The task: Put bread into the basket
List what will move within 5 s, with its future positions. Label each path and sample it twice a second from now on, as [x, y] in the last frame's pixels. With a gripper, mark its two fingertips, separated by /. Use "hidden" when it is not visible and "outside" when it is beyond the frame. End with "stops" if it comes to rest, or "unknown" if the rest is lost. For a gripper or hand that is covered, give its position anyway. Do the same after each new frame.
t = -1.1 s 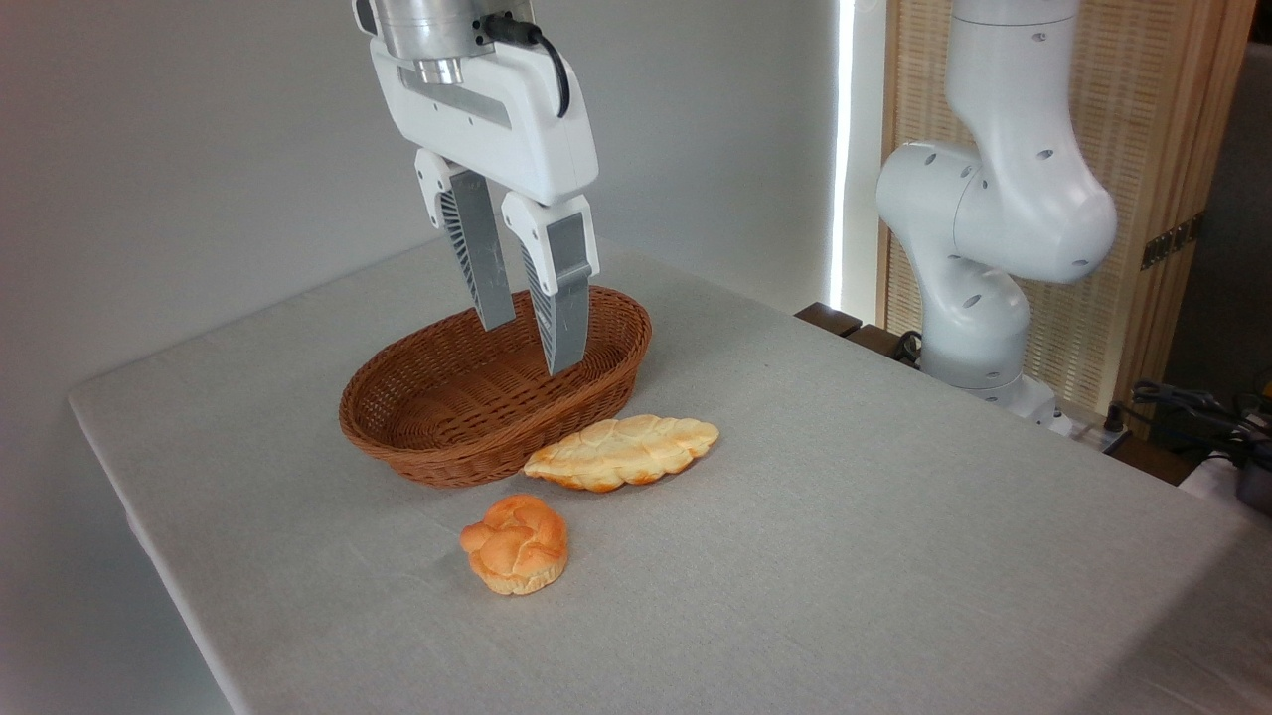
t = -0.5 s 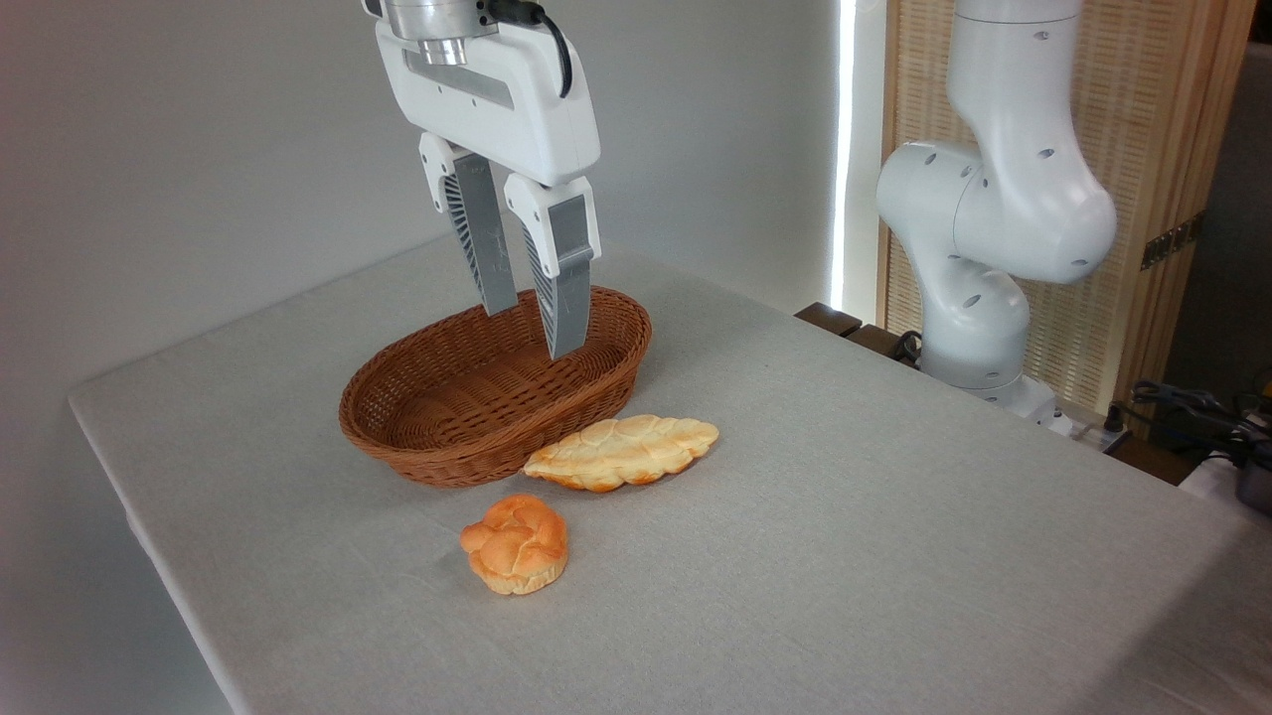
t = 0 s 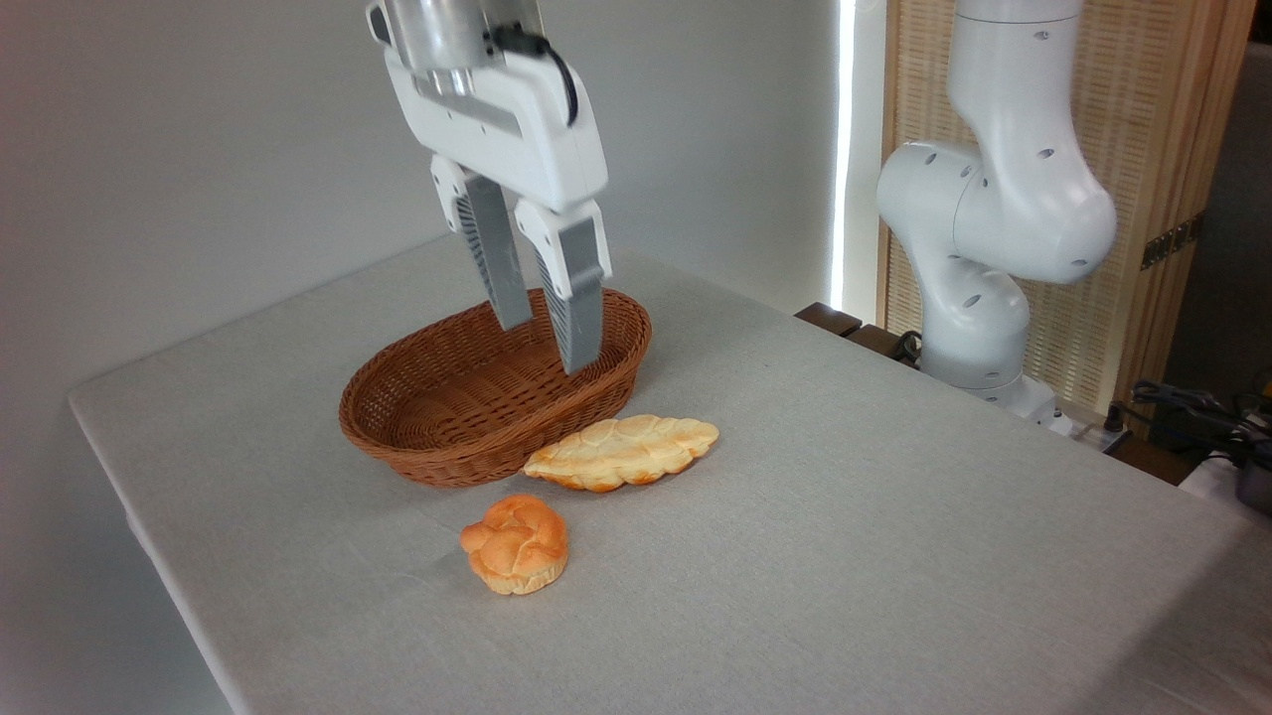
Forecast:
long pale braided bread: [622, 451] [622, 451] [622, 451] [622, 451] [621, 451] [620, 451] [613, 449] [573, 421] [527, 363] [493, 340] [467, 340]
white gripper with gray fingers: [517, 324]/[582, 367] [602, 362]/[641, 410] [654, 394]/[672, 445] [654, 417]/[664, 471] [648, 426]/[654, 481] [644, 431]/[650, 481] [638, 431]/[642, 471] [597, 398]/[605, 435] [551, 345]/[570, 375] [516, 325]/[539, 353] [487, 326]/[511, 355]

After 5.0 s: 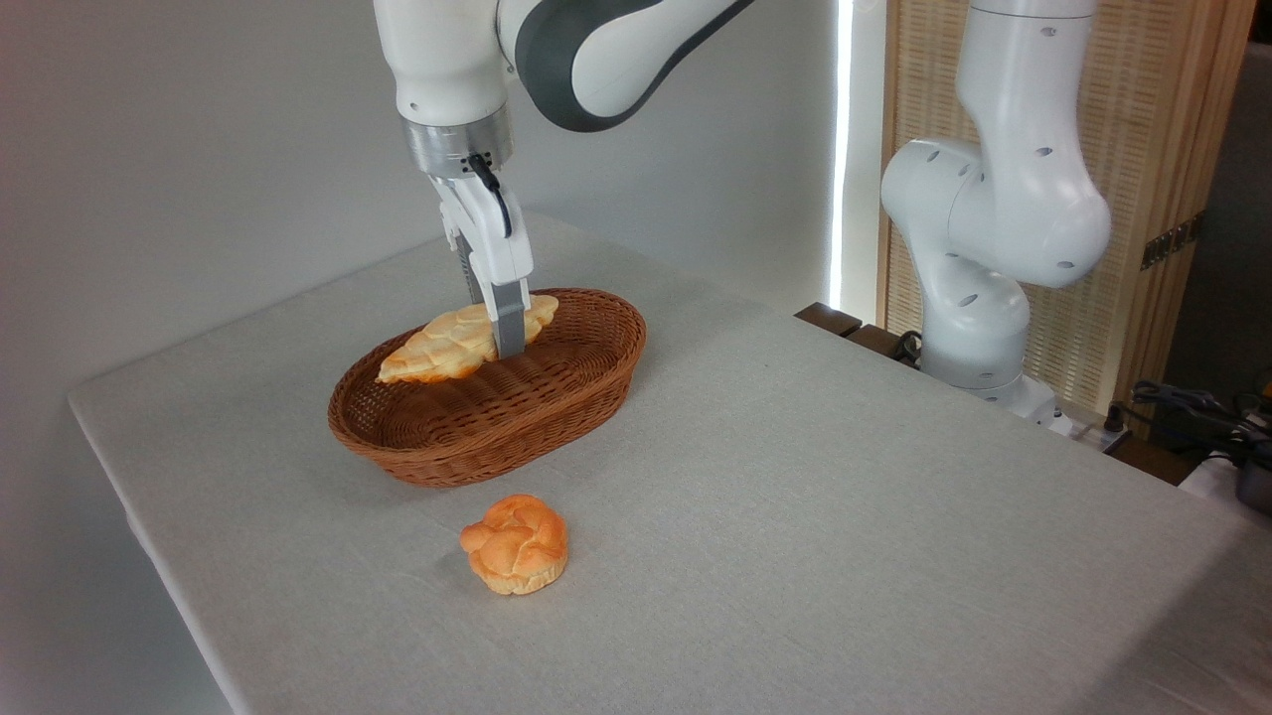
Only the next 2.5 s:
long pale braided bread: [467, 340] [499, 403] stops
white gripper with gray fingers: [487, 326]/[511, 355] [481, 310]/[513, 362] [461, 284]/[505, 338] [481, 286]/[533, 330] [478, 291]/[528, 336] [480, 298]/[533, 342]

